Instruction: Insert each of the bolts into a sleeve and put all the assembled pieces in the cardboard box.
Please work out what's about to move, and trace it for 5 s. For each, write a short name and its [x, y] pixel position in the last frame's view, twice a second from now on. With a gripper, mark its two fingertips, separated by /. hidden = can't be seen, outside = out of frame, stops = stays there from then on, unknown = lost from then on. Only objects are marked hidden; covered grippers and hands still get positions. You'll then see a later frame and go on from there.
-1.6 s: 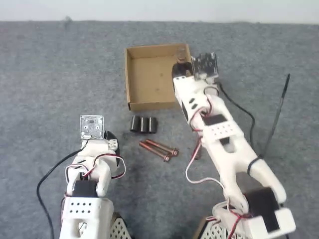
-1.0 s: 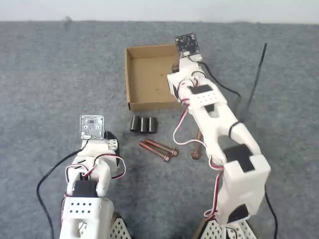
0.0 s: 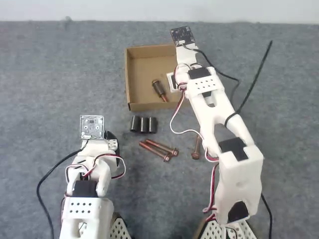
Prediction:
right gripper: [174, 84]/[189, 81] [168, 104]/[182, 100] [162, 124]/[175, 119] [158, 128]/[170, 123] [153, 130]/[166, 125] [150, 127]/[162, 124] [146, 129]/[158, 124] [146, 128]/[156, 124] [157, 121]/[166, 118] [192, 125]/[201, 123] [221, 136]/[230, 136]

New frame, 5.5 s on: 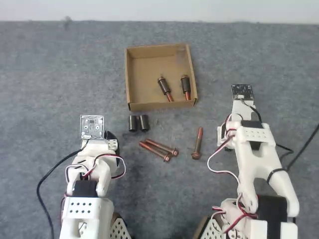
left gripper: [104, 133]/[107, 132] [104, 133]/[107, 132] [103, 133]/[107, 132] [100, 132]/[103, 131] [101, 123]/[104, 122] [120, 113]/[124, 113] [169, 133]/[177, 134] [190, 145]/[202, 145] [188, 149]/[199, 150] [183, 146]/[193, 151] [169, 134]/[177, 140]
right gripper: [226, 142]/[235, 142] [226, 147]/[235, 148] [229, 148]/[238, 148] [235, 149]/[244, 150] [238, 149]/[247, 150] [239, 149]/[248, 150] stops

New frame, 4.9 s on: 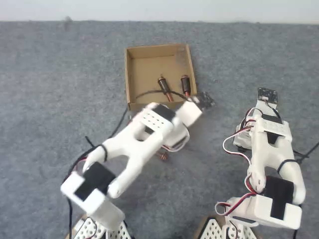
left gripper: [168, 133]/[177, 139] [169, 136]/[179, 142] [177, 144]/[187, 150] [166, 135]/[177, 139] [166, 128]/[178, 130] [165, 131]/[178, 131] [164, 131]/[176, 132] [163, 131]/[174, 134] [167, 132]/[175, 139] [170, 134]/[176, 143] [172, 137]/[179, 145]

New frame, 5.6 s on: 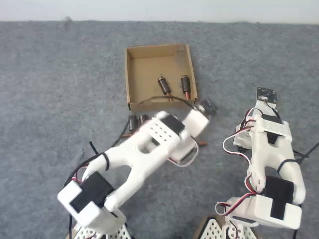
copper bolt: [191, 143] [190, 142] [188, 141] [188, 138] [190, 133] [191, 130] [191, 130] [191, 130] [191, 130] [188, 130] [178, 133]
left gripper: [174, 140]/[183, 147] [175, 138]/[185, 142] [176, 136]/[187, 138] [176, 132]/[188, 133] [177, 127]/[188, 126] [178, 123]/[189, 121] [180, 121]/[192, 119] [180, 121]/[192, 119] [180, 125]/[191, 123] [182, 124]/[191, 123] [177, 123]/[185, 125]

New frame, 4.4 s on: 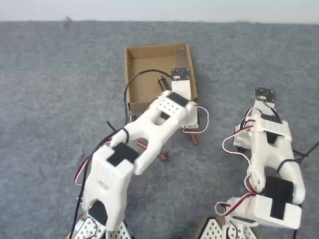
black sleeve: hidden hidden hidden hidden hidden hidden [201, 71] [188, 64] [188, 87] [183, 109] [173, 117]
copper bolt: [190, 129] [179, 133] [174, 133] [157, 122] [125, 110] [106, 117] [102, 118] stops
left gripper: [183, 124]/[192, 122] [178, 123]/[186, 125] [173, 123]/[181, 124] [154, 113]/[162, 113] [118, 105]/[126, 103] [98, 114]/[105, 111] [94, 115]/[101, 112] stops
right gripper: [241, 149]/[250, 150] [241, 149]/[250, 150] [241, 149]/[250, 150] [241, 149]/[250, 150] [235, 139]/[244, 140] [217, 106]/[226, 105] [196, 72]/[206, 71] [182, 65]/[193, 63] [183, 88]/[194, 86] [178, 111]/[189, 108] [168, 119]/[179, 114]

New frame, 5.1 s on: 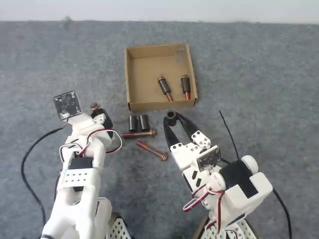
black sleeve: [171, 118] [169, 121] [166, 124] [164, 126] [162, 126] [163, 128] [162, 130] stops
copper bolt: [102, 116] [119, 103] [136, 90] [140, 95] [140, 106] [148, 112] [152, 118] [151, 118] [151, 118] [153, 116] [154, 115]
left gripper: [93, 112]/[101, 109] [110, 98]/[119, 95] [128, 84]/[137, 82] [130, 90]/[140, 88] [129, 101]/[140, 99] [138, 106]/[148, 105] [143, 113]/[153, 112] [142, 113]/[152, 112] [142, 112]/[152, 111] [143, 110]/[153, 109] [145, 108]/[155, 107]
right gripper: [166, 119]/[177, 115] [163, 123]/[174, 118] [161, 126]/[171, 121] [159, 128]/[169, 123] [158, 129]/[168, 123] [158, 131]/[168, 125] [158, 133]/[168, 127] stops

